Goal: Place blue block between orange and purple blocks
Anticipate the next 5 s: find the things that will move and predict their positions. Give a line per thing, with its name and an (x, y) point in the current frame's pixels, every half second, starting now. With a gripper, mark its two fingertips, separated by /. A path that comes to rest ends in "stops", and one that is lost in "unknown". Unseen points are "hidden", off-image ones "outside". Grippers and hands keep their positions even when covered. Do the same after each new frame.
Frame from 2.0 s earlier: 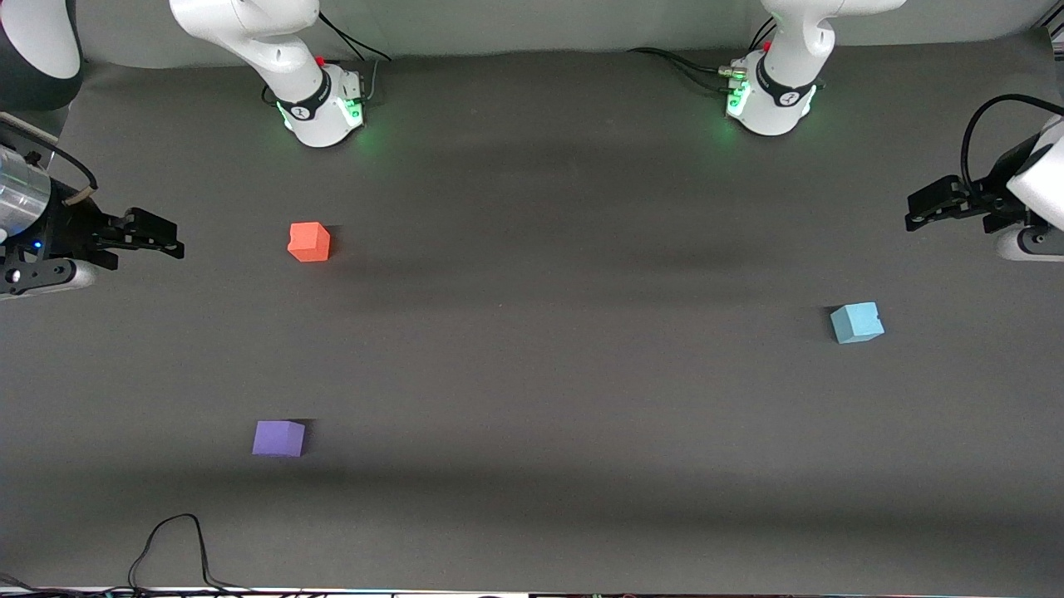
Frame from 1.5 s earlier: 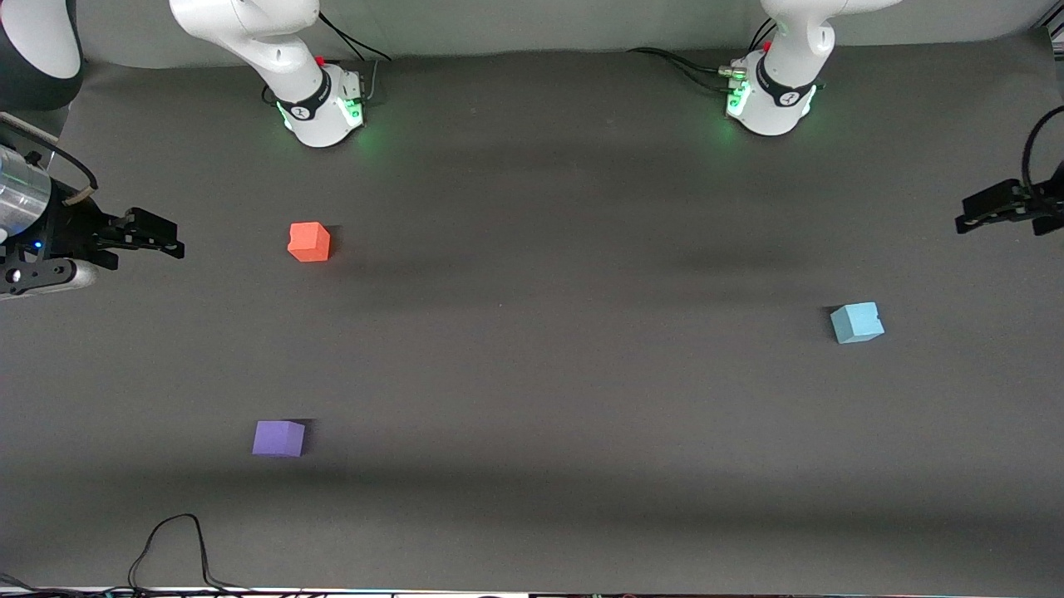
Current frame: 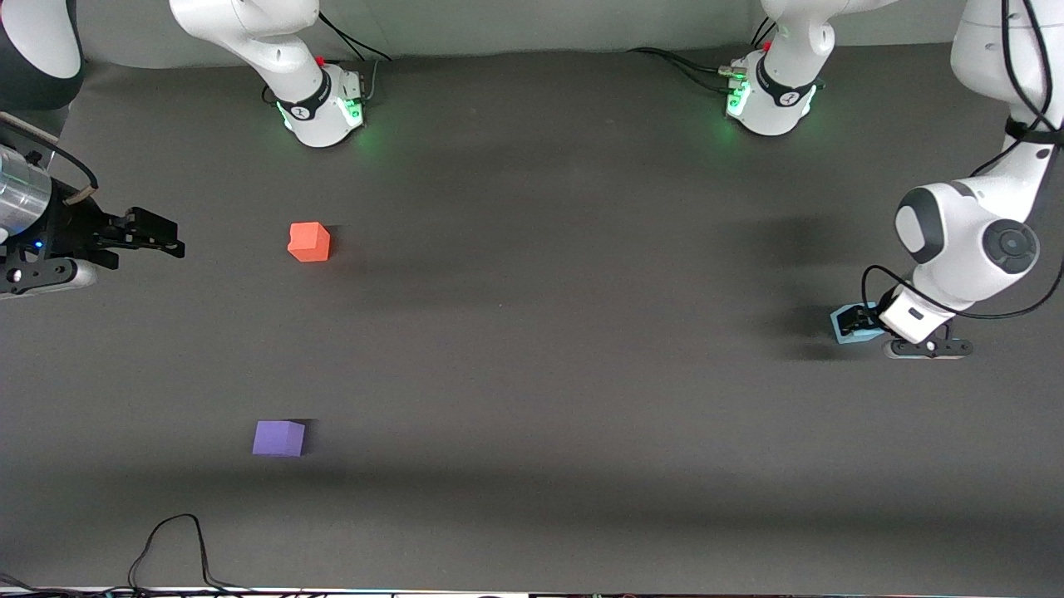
light blue block: (858, 322) (858, 322) (870, 323) (821, 320) hidden hidden hidden (517, 311) stops
robot's left gripper: (846, 331)/(892, 331) (840, 327)/(880, 326) (850, 330)/(876, 330) (835, 322)/(868, 323) (635, 318)/(664, 314) (510, 305)/(536, 302) (507, 313)/(530, 310) (506, 321)/(551, 315) (647, 322)/(706, 316) (837, 313)/(899, 315) (922, 286)/(992, 290)
robot's right gripper: (119, 262)/(180, 252) (119, 262)/(180, 252) (119, 262)/(180, 252) (118, 262)/(179, 252) (119, 262)/(179, 252) (120, 262)/(180, 252) (121, 262)/(181, 252) (123, 262)/(183, 251) (200, 255)/(258, 241) (377, 231)/(437, 226) (466, 228)/(524, 224)

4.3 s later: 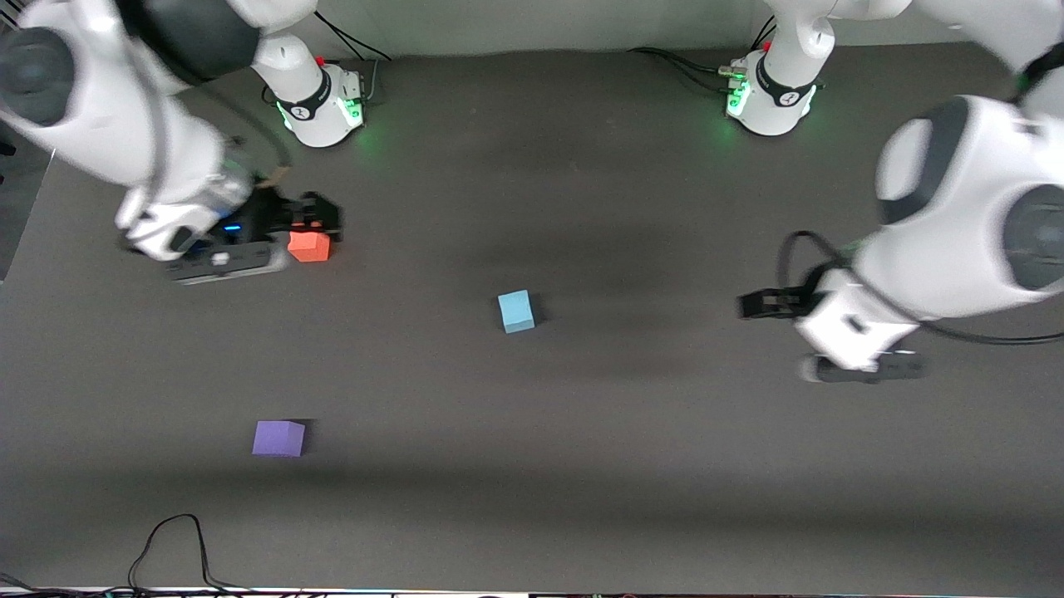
light blue block: (517, 311) (517, 311) (517, 311) (517, 311) (517, 311) (517, 312) (513, 317) (481, 286) (348, 295) (203, 309) (192, 312)
robot's left gripper: (750, 312)/(812, 310) (905, 305)/(970, 309) (930, 263)/(1003, 266) (922, 252)/(996, 257) (918, 252)/(993, 255) (913, 249)/(988, 253) stops
robot's right gripper: (279, 245)/(338, 236) (451, 220)/(510, 217) (483, 247)/(537, 243) (488, 292)/(533, 285) (492, 310)/(534, 303) (502, 315)/(528, 311) (497, 320)/(523, 317) (467, 285)/(500, 282) (381, 285)/(417, 284) (195, 311)/(228, 310) (171, 306)/(202, 304)

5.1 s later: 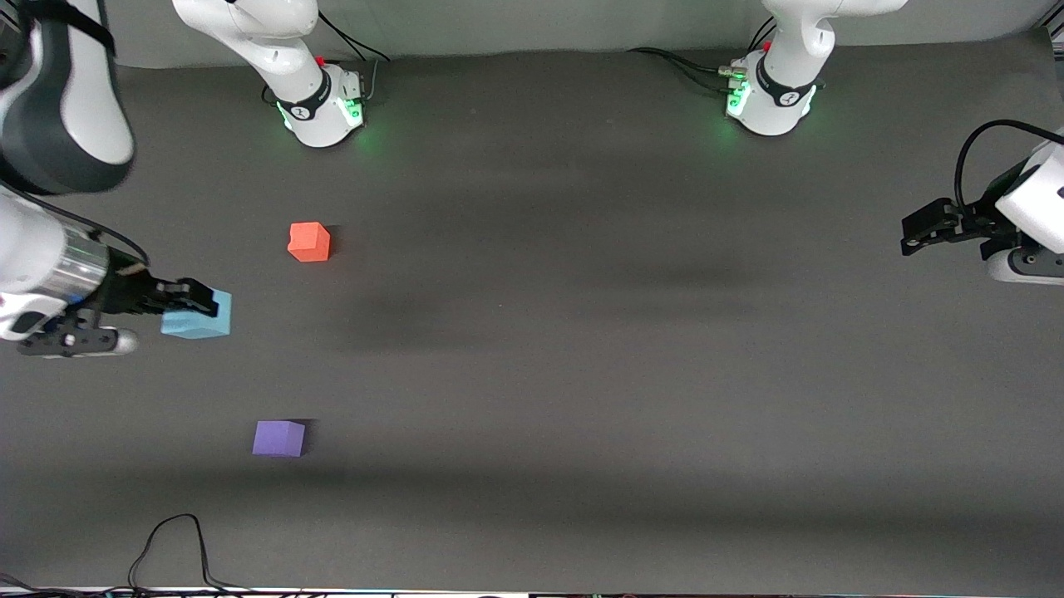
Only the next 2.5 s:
light blue block: (196, 314) (261, 336) (294, 342) stops
robot's right gripper: (185, 313)/(215, 311) (250, 335)/(275, 333) (283, 343)/(306, 341) (271, 340)/(308, 338) (223, 325)/(269, 321) (158, 274)/(212, 267)

